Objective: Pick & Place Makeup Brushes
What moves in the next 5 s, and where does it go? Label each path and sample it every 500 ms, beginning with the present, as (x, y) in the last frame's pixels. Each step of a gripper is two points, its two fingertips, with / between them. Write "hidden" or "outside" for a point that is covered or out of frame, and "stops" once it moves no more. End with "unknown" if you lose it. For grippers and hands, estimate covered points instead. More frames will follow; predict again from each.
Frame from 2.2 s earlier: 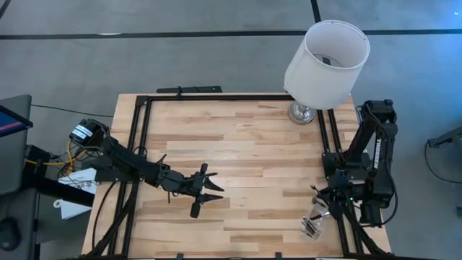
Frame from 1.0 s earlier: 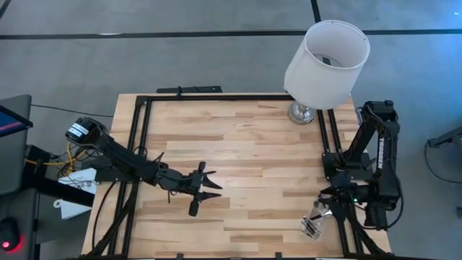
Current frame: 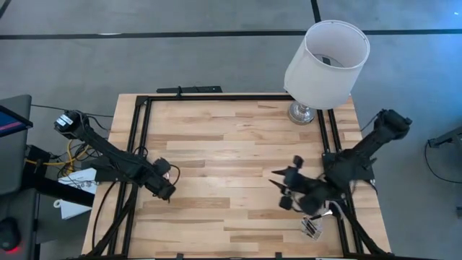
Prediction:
thin black makeup brush: (169, 191) (169, 191) (169, 192) (170, 192) (171, 193) (169, 191) (166, 189) (181, 187) (212, 187) (221, 191) (223, 193)
robot's left gripper: (162, 180)/(165, 183) (162, 177)/(168, 180) (162, 177)/(167, 180) (166, 178)/(170, 181) (170, 179)/(174, 182) (169, 179)/(173, 182) (170, 179)/(171, 181) (191, 181)/(191, 182) (215, 185)/(215, 186) (224, 190)/(223, 191) (226, 193)/(226, 193)
robot's right gripper: (269, 180)/(271, 173) (257, 176)/(259, 170) (256, 176)/(258, 171) (256, 176)/(258, 171) (256, 176)/(258, 171) (256, 177)/(258, 171) (256, 177)/(258, 171) (241, 179)/(242, 174) (224, 198)/(223, 190) (222, 200)/(221, 188) (222, 195)/(221, 191)

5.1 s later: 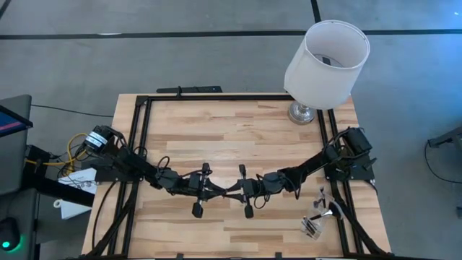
thin black makeup brush: (223, 193) (228, 193) (246, 194) (256, 198) (269, 198) (289, 199) (304, 205) (312, 215) (309, 221) (307, 225) (308, 226)
robot's left gripper: (226, 192)/(226, 193) (226, 191)/(226, 195) (226, 190)/(225, 199) stops
robot's right gripper: (222, 194)/(222, 192) (225, 192)/(225, 191) (245, 194)/(245, 193) (254, 198)/(255, 196) (269, 200)/(269, 199) (288, 198)/(288, 197) (304, 202)/(304, 201) (312, 218)/(312, 217) (310, 225)/(310, 224) (310, 230)/(310, 227) (309, 230)/(309, 226)

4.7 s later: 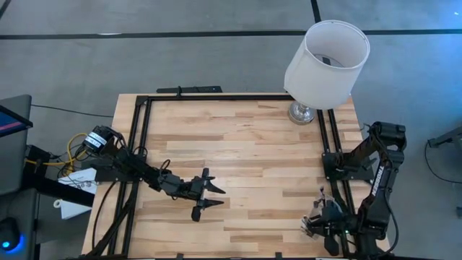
robot's left gripper: (226, 194)/(224, 203) (226, 193)/(224, 202) (226, 192)/(225, 200) (230, 174)/(230, 182) (211, 173)/(210, 182) (195, 164)/(193, 172) (192, 166)/(190, 174) (188, 164)/(187, 173) (181, 160)/(179, 169) (179, 160)/(177, 168) (181, 157)/(180, 166)
robot's right gripper: (309, 230)/(310, 227) (308, 226)/(308, 222) (289, 187)/(291, 182) (254, 179)/(254, 176) (260, 167)/(260, 165) (255, 178)/(255, 175) (271, 167)/(271, 164) (289, 161)/(289, 158) (299, 157)/(299, 155) (300, 156)/(301, 154) (285, 154)/(285, 151)

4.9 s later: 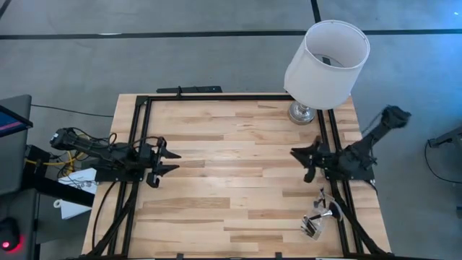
robot's left gripper: (181, 158)/(180, 166) (179, 155)/(177, 163) (179, 158)/(176, 166) (179, 157)/(177, 166) (177, 162)/(177, 163) (178, 162)/(178, 162) (179, 158)/(179, 158) (180, 155)/(180, 155) stops
robot's right gripper: (290, 152)/(291, 150) (283, 151)/(283, 148) (266, 150)/(266, 150) (276, 144)/(276, 144) (290, 145)/(290, 145) stops

